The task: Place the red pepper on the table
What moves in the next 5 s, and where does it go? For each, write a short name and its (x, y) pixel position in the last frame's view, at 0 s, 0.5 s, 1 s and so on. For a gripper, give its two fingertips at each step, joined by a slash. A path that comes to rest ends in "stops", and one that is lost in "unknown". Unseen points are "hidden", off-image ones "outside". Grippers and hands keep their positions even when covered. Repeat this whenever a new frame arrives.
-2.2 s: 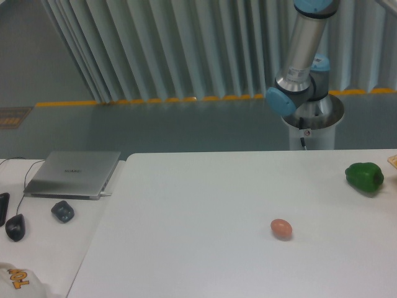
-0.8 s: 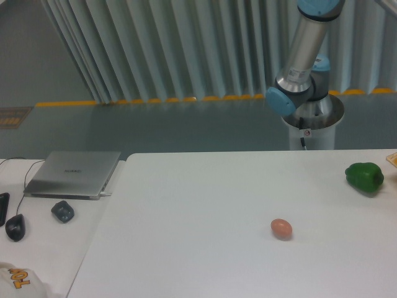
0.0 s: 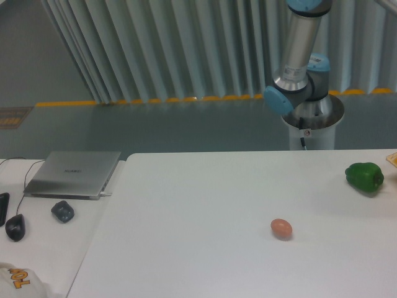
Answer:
red bell pepper: hidden hidden hidden hidden hidden hidden hidden (347, 181) (322, 198) (312, 208) (313, 211)
gripper: outside outside outside outside outside outside outside (340, 185)/(328, 184) (316, 208)/(304, 206) (323, 215)/(312, 213) (322, 217)/(309, 215)

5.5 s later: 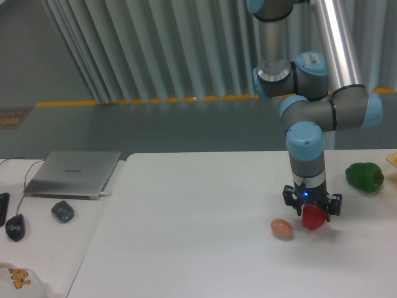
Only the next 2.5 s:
gripper: (327, 218)/(304, 214) (334, 215)/(301, 208) (344, 206)/(311, 194) (374, 198)/(343, 180) outside/(395, 169) outside/(395, 171)

